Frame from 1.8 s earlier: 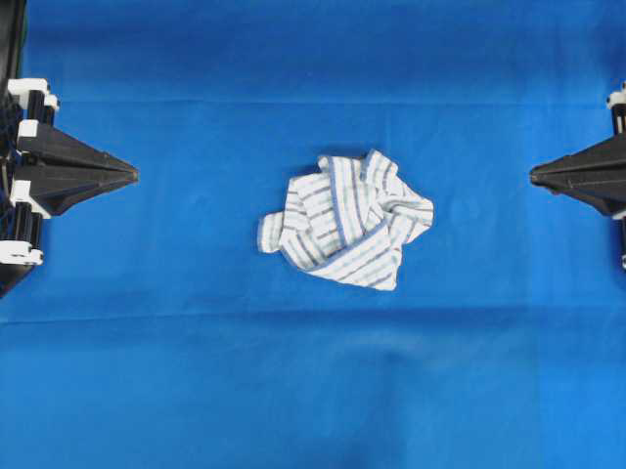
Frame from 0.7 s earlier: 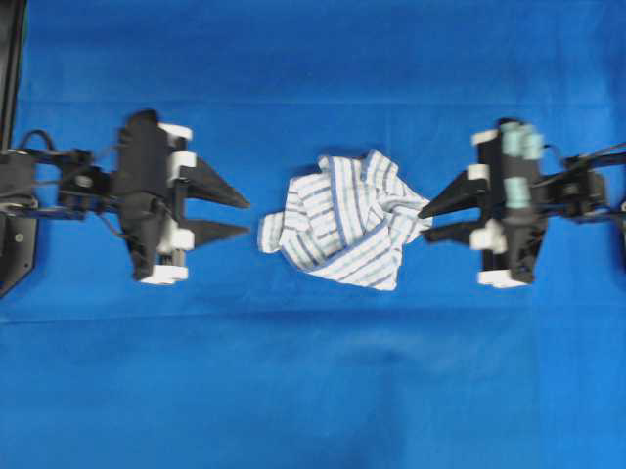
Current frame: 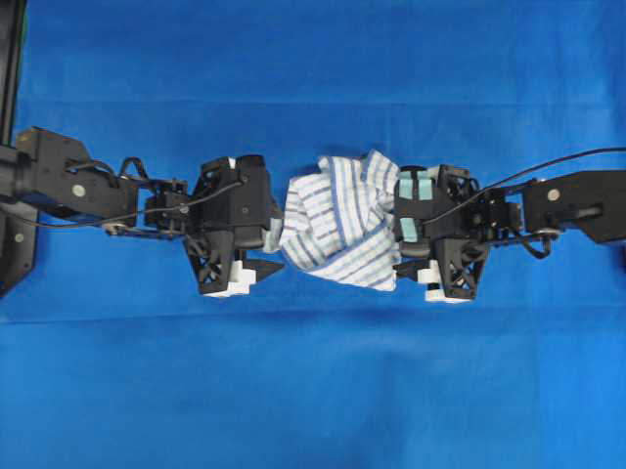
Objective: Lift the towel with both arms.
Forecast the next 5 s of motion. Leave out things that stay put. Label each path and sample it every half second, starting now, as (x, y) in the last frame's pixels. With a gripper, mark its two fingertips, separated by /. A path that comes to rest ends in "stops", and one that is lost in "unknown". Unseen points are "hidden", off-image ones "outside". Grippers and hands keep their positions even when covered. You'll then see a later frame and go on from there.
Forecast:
white towel with blue stripes: (347, 221) (347, 221) (344, 219) (335, 211) (342, 212) (358, 220) (375, 227) (380, 231) stops
robot's left gripper: (289, 209)/(288, 271) (303, 217)/(302, 272) (291, 236)/(291, 243) (290, 212)/(291, 221) (255, 170)/(256, 180) (239, 145)/(239, 157) (244, 100)/(242, 194) (243, 98)/(241, 198) (295, 152)/(297, 233) (316, 192)/(319, 258) (319, 209)/(322, 269)
robot's right gripper: (396, 275)/(395, 218) (389, 277)/(388, 222) (386, 256)/(386, 236) (382, 235)/(382, 211) (401, 188)/(402, 158) (421, 160)/(421, 127) (419, 175)/(420, 112) (419, 185)/(421, 90) (425, 223)/(428, 146) (434, 259)/(436, 197) (427, 268)/(429, 211)

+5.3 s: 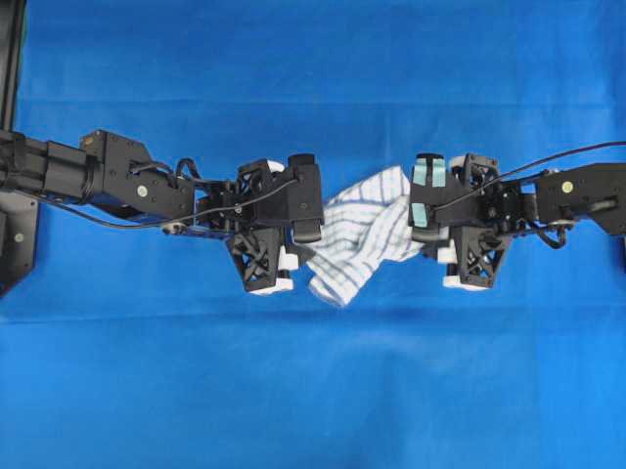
white towel with blue stripes: (379, 232) (370, 233) (358, 220) (325, 176) (306, 141) (306, 140) (324, 176) (333, 233) stops
robot's left gripper: (318, 223)/(320, 255) (316, 236)/(317, 242) (320, 216)/(320, 224) (269, 166)/(269, 175) (228, 126)/(228, 137) (225, 122)/(225, 134) (215, 73)/(213, 174) (244, 127)/(241, 214) (269, 186)/(267, 256) (287, 226)/(282, 287) (287, 238)/(282, 294)
robot's right gripper: (424, 258)/(427, 213) (421, 245)/(423, 220) (416, 220)/(419, 191) (396, 169)/(401, 132) (400, 115)/(407, 71) (399, 116)/(405, 72) (393, 144)/(406, 47) (378, 190)/(387, 104) (383, 246)/(385, 178) (375, 280)/(373, 220) (373, 288)/(370, 231)

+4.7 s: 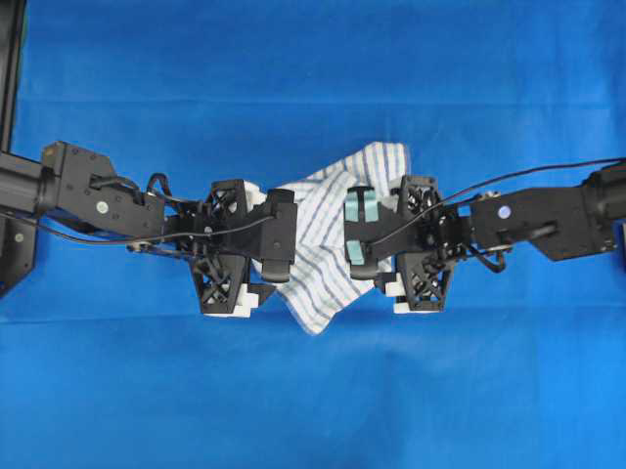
white towel with blue stripes: (333, 233) (327, 236) (322, 239) (316, 234) (306, 191) (324, 203) (342, 216) (354, 229) (354, 239) stops
robot's left gripper: (286, 235)/(281, 295) (285, 246)/(283, 277) (277, 257)/(277, 262) (266, 228)/(266, 234) (230, 179)/(230, 186) (206, 140)/(205, 149) (210, 122)/(205, 175) (217, 113)/(208, 210) (266, 166)/(261, 243) (293, 207)/(291, 269) (301, 229)/(298, 285)
robot's right gripper: (374, 285)/(372, 227) (371, 283)/(369, 237) (372, 266)/(371, 244) (368, 232)/(368, 204) (379, 176)/(381, 141) (394, 137)/(398, 97) (391, 140)/(395, 98) (386, 181)/(396, 78) (391, 229)/(399, 150) (417, 266)/(424, 203) (407, 288)/(410, 229)

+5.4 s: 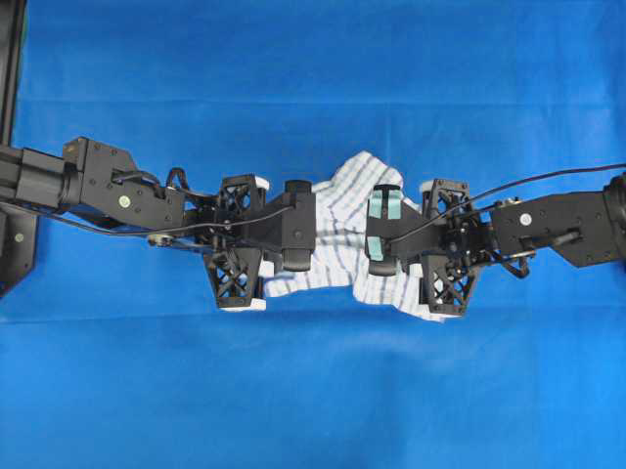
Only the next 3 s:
white towel with blue stripes: (351, 239) (343, 228) (312, 195) (296, 164) (296, 157) (297, 183) (298, 225)
robot's left gripper: (292, 252)/(292, 264) (282, 241)/(282, 247) (237, 190)/(237, 197) (185, 146)/(185, 155) (191, 145)/(190, 155) (177, 89)/(169, 190) (216, 125)/(210, 214)
robot's right gripper: (403, 271)/(404, 247) (395, 257)/(396, 236) (388, 188)/(392, 161) (389, 131)/(395, 97) (393, 130)/(399, 95) (387, 165)/(404, 63) (385, 185)/(401, 92)

